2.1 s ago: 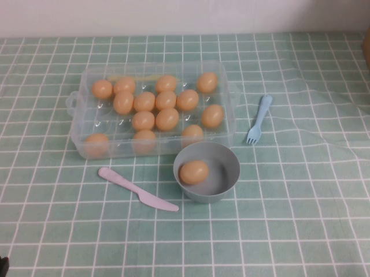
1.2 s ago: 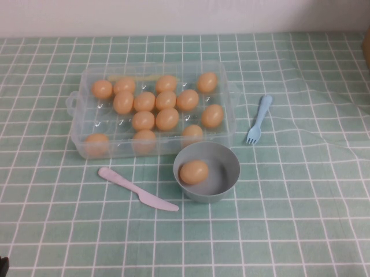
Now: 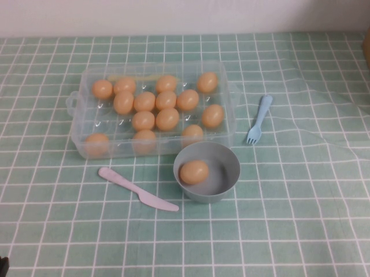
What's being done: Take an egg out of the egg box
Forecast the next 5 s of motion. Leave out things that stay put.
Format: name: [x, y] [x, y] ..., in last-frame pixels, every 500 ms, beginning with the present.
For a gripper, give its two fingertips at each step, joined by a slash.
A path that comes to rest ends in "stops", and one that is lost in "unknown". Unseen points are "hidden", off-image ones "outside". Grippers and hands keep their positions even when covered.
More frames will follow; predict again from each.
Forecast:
robot's right gripper: outside outside [368, 210]/[368, 210] [278, 172]/[278, 172] [207, 139]/[210, 138] [182, 130]/[206, 126] [179, 129]/[203, 129] [181, 129]/[204, 130] [184, 131]/[207, 131] [181, 123]/[205, 123] [181, 130]/[204, 131]

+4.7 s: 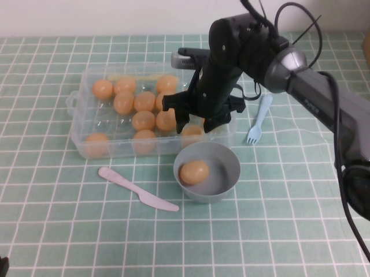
brown egg: [193, 136] [193, 136] [192, 137] [189, 125] [185, 102] [188, 102] [200, 134] [212, 167] [218, 175] [220, 179] [217, 184]
robot's right gripper: [181, 127]/[204, 128] [181, 132]/[204, 132] [180, 139]/[202, 139] [181, 139]/[200, 139] [182, 102]/[202, 102] [175, 105]/[198, 102] [228, 180]/[252, 174] [208, 174]/[230, 170] [208, 175]/[228, 171] [210, 180]/[231, 176] [206, 179]/[233, 174]

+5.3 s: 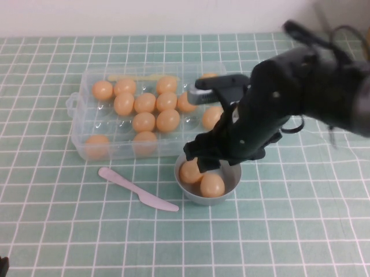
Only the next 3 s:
robot's right gripper: [203, 165]/[228, 160] [302, 208]/[303, 208] [359, 238]/[360, 237] outside outside outside outside

